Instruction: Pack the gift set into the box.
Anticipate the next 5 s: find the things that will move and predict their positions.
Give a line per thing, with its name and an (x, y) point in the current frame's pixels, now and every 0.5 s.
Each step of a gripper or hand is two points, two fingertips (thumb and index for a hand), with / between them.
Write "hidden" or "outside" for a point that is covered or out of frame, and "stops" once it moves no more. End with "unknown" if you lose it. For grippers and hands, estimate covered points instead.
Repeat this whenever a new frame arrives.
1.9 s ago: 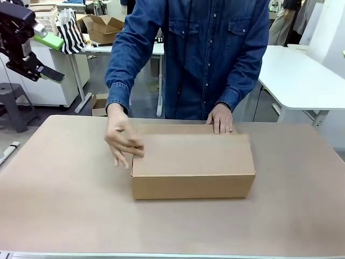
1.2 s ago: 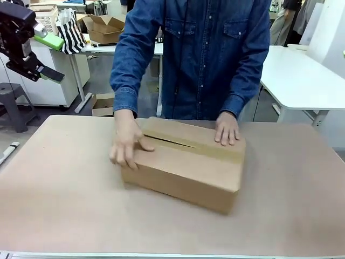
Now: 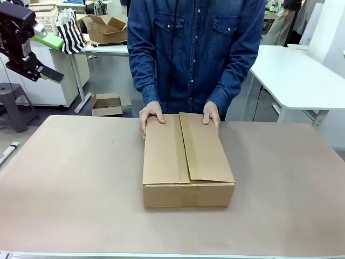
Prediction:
robot's left gripper: (61, 48)/(63, 78) (61, 48)/(63, 78) (61, 48)/(63, 78) (61, 48)/(63, 78) (62, 50)/(64, 78) (119, 72)/(117, 67) (138, 66)/(137, 60) (144, 74)/(144, 62) (160, 143)/(161, 117) (156, 146)/(156, 124) (158, 157)/(159, 136)
robot's right gripper: outside outside outside outside outside/(344, 56) (281, 77)/(270, 57) (220, 92)/(214, 104) (216, 95)/(215, 112) (220, 90)/(217, 109) (211, 107)/(210, 127) (197, 143)/(199, 161)

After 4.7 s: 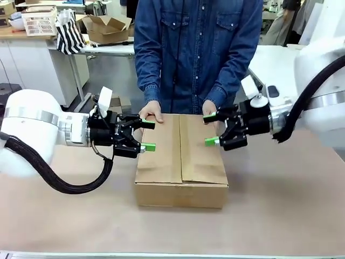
roll of brown packing tape: hidden hidden hidden hidden hidden hidden hidden (267, 43) (248, 46) (220, 62) (196, 79)
hand on the left: (162, 122)/(143, 132) (162, 122)/(143, 132) (162, 122)/(143, 131) (174, 121)/(158, 129) (193, 120)/(183, 127) (213, 119)/(208, 124) (236, 94)/(234, 99) (261, 63)/(259, 69) (250, 40)/(250, 45) (211, 50)/(210, 53) (181, 71)/(178, 74)
hand on the right: (205, 124)/(217, 132) (205, 124)/(217, 131) (205, 124)/(217, 130) (217, 111)/(228, 115) (238, 89)/(246, 91) (258, 67)/(264, 67) (263, 53)/(269, 50) (264, 39)/(271, 36) (247, 40)/(253, 42) (219, 51)/(225, 59) (195, 65)/(202, 77)
robot's left gripper: (157, 148)/(157, 127) (159, 160)/(160, 139) (158, 162)/(159, 143) stops
robot's right gripper: (202, 125)/(204, 144) (198, 143)/(200, 160) stops

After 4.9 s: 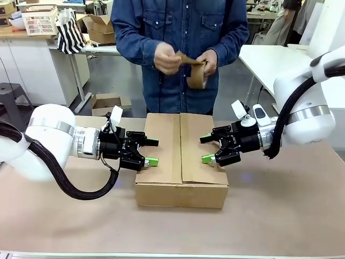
roll of brown packing tape: (197, 75) (193, 93) (188, 111) (187, 111) (189, 103) (193, 98) (204, 98) (214, 106) hidden hidden hidden
hand on the left: (181, 58)/(178, 60) (182, 124)/(178, 127) (184, 189)/(177, 194) (182, 182)/(175, 196) (192, 119)/(179, 132) (188, 107)/(179, 112) (182, 111)/(174, 112) (178, 115)/(170, 117) outside outside outside
hand on the right: (196, 60)/(203, 73) (191, 82)/(199, 93) (185, 105)/(194, 113) (183, 102)/(192, 115) (188, 96)/(195, 106) (189, 89)/(200, 97) (200, 91)/(209, 99) (210, 102)/(219, 108) (214, 115)/(220, 119) (212, 118)/(218, 123) (218, 118)/(224, 122)

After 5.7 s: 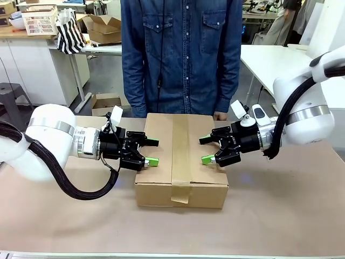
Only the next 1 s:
robot's left gripper: (159, 163)/(160, 144) (159, 147)/(161, 138) (95, 108)/(111, 119)
robot's right gripper: (199, 143)/(201, 160) (209, 134)/(207, 136) (275, 115)/(273, 101)

